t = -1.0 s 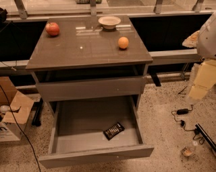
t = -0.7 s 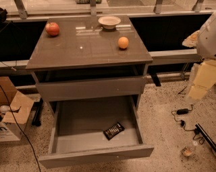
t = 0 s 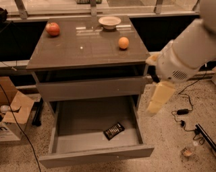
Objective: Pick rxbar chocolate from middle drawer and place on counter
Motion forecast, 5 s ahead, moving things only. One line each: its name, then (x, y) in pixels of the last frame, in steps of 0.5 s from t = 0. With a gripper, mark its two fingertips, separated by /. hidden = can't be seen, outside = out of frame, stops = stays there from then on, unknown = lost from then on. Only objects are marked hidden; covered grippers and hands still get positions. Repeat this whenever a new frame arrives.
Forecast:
robot gripper: (149, 114)/(146, 61) (127, 121)/(127, 75) (120, 123)/(121, 80) (110, 130)/(114, 91) (105, 136)/(109, 103) (105, 140)/(109, 111) (103, 139)/(109, 112) (107, 138)/(116, 114) (111, 139)/(121, 117) (110, 142)/(120, 122) (106, 144)/(119, 122)

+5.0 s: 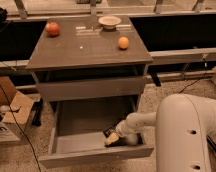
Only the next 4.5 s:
black rxbar chocolate bar: (114, 131) (114, 131) (113, 131) (114, 130) (113, 130) (107, 126) (103, 119) (102, 113) (101, 104) (87, 123)
robot gripper: (106, 144)/(119, 122) (105, 143)/(119, 123) (107, 139)/(115, 126) (109, 135)/(114, 127) (108, 135)/(113, 127) (102, 131)/(108, 123) (98, 125)/(106, 114) (98, 118)/(104, 108) (100, 106)/(101, 103) (105, 79)/(105, 76)

